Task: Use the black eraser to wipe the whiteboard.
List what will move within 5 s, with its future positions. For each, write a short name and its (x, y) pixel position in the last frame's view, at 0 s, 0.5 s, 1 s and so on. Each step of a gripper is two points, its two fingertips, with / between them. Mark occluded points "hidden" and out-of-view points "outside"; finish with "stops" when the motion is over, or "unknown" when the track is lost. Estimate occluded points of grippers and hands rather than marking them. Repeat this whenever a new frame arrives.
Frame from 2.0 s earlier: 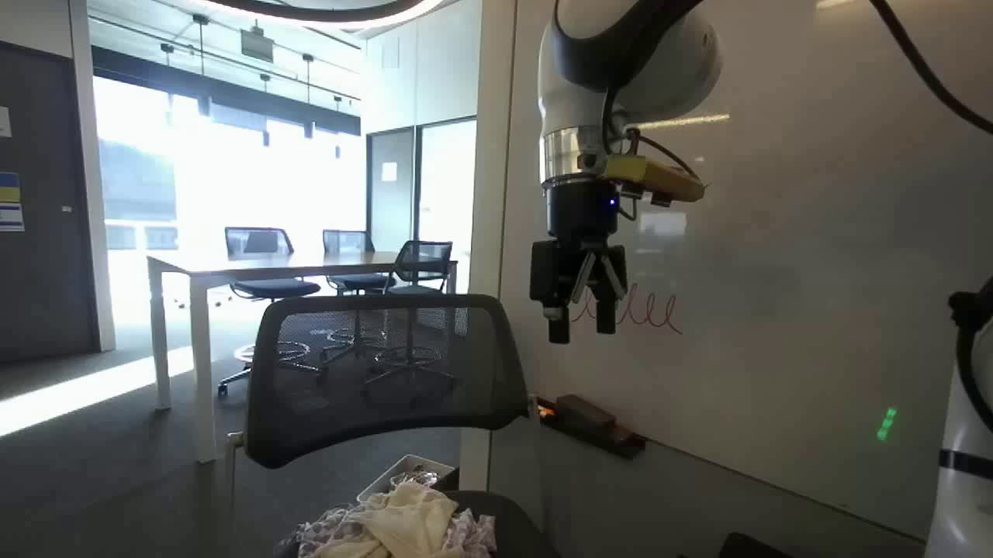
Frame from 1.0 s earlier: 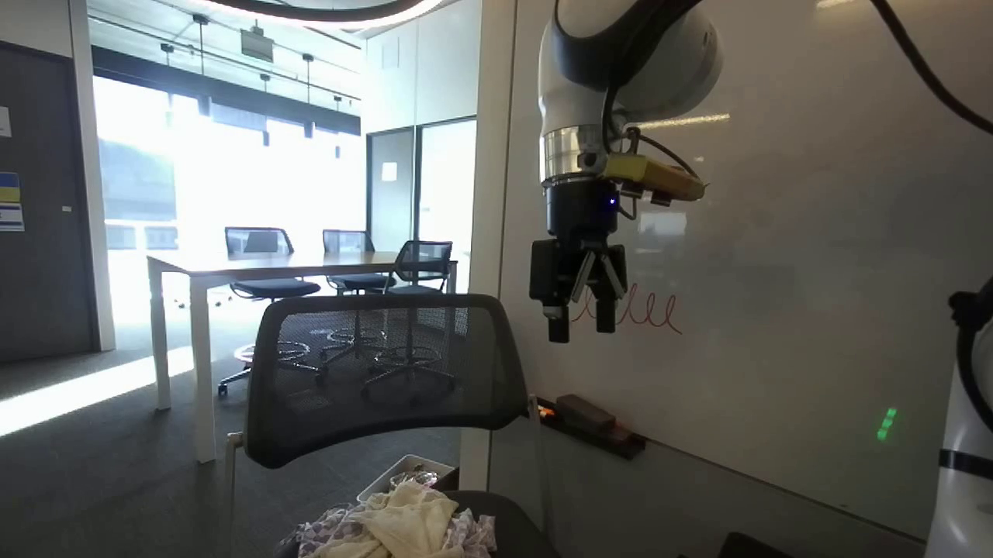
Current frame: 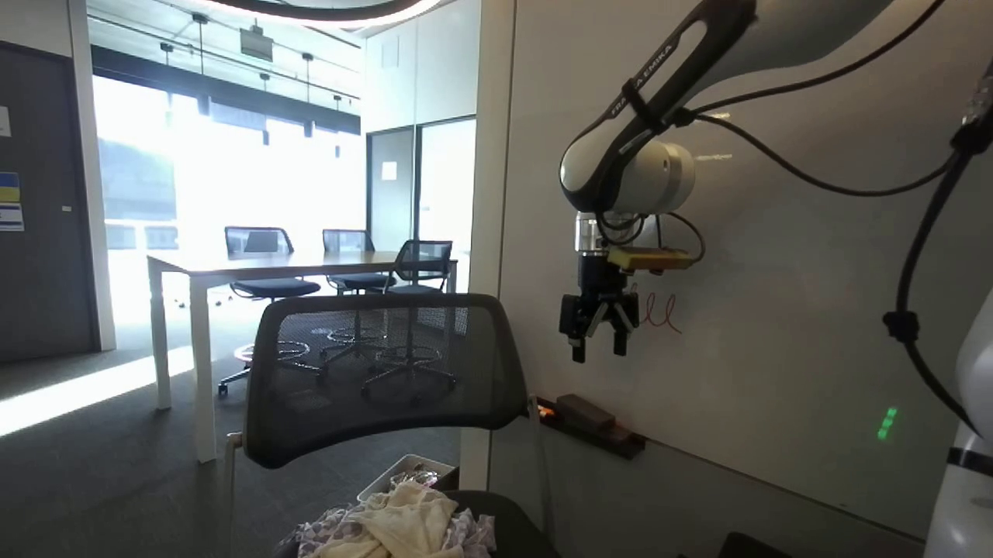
gripper: (619, 355)/(581, 363) (615, 359)/(579, 366) (616, 379)/(576, 382) (611, 389)/(571, 391) (613, 401)/(573, 403) (608, 401)/(567, 401) (606, 403)/(566, 403) (611, 411)/(570, 412) (614, 415)/(572, 417) (606, 423)/(580, 424) (606, 414)/(580, 415)

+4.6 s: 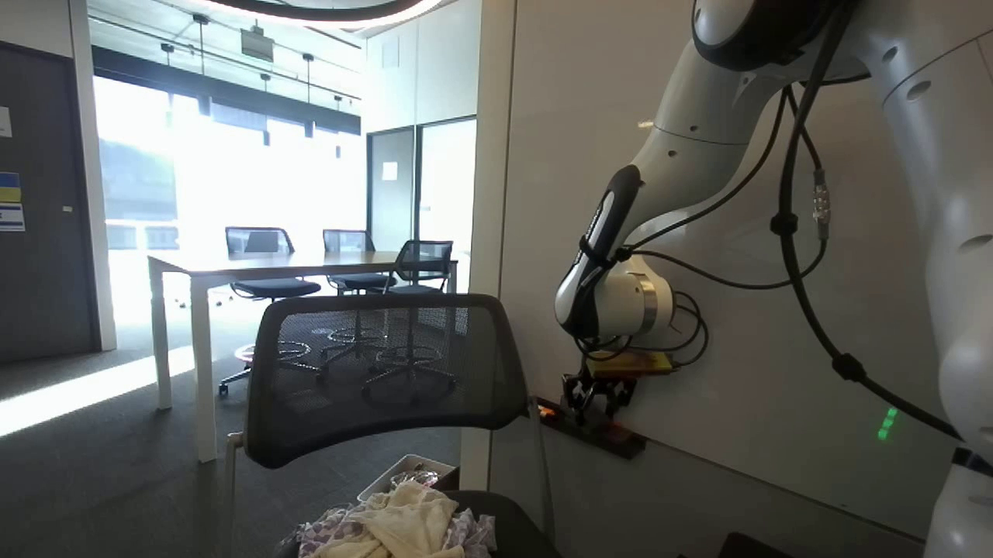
black eraser: (586, 414) (592, 393) (597, 373) (595, 335) (588, 315) (595, 299) (608, 285) (618, 272) (605, 287) (591, 302) (586, 306)
gripper: (606, 423)/(580, 424) (608, 412)/(582, 413) (626, 389)/(596, 388) (622, 340)/(593, 345) (607, 321)/(581, 335) (629, 283)/(605, 300) (648, 256)/(623, 270) (643, 286)/(616, 297) (632, 310)/(605, 318) (610, 314)/(584, 319) (607, 316)/(581, 318)

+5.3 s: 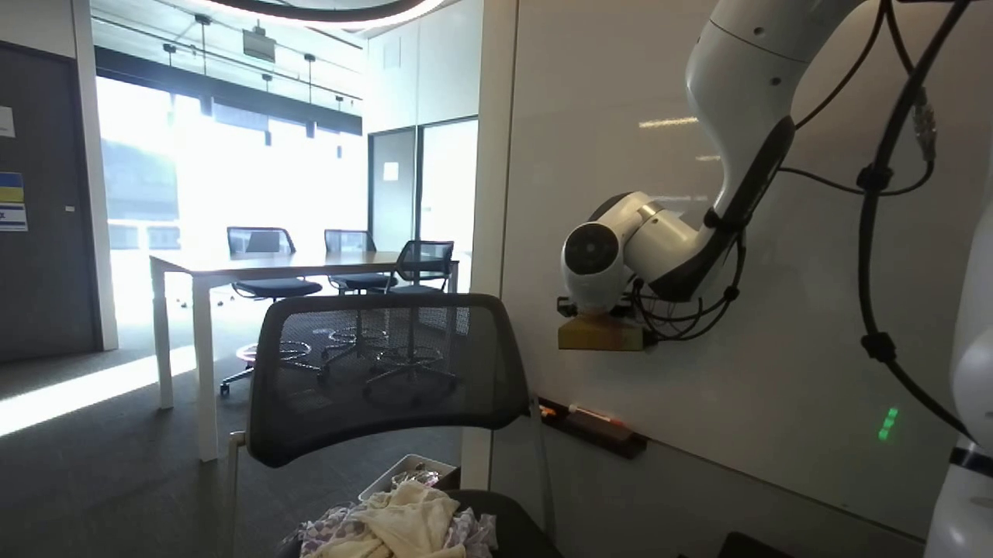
black eraser: (586, 305) (601, 303) (620, 301) (645, 297) (670, 303) (675, 306) (667, 324) (656, 350) (646, 391) (637, 472) (578, 501)
gripper: (607, 318)/(581, 318) (614, 319)/(588, 316) (636, 316)/(609, 310) (657, 317)/(629, 310) (682, 330)/(653, 321) (688, 334)/(658, 325) (676, 343)/(647, 334) (660, 362)/(632, 349) (661, 406)/(630, 396) (656, 484)/(622, 482) (592, 510)/(558, 518)

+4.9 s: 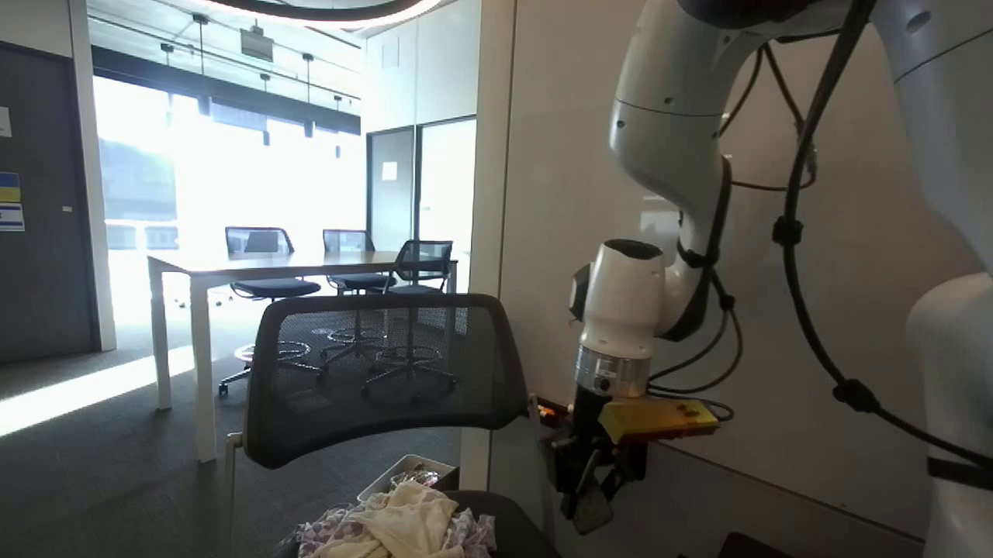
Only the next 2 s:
black eraser: (585, 504) (535, 486) (545, 501) (551, 529) hidden
gripper: (604, 511)/(571, 518) (549, 491)/(518, 502) (562, 505)/(533, 515) (564, 531)/(532, 543) (555, 501)/(508, 512)

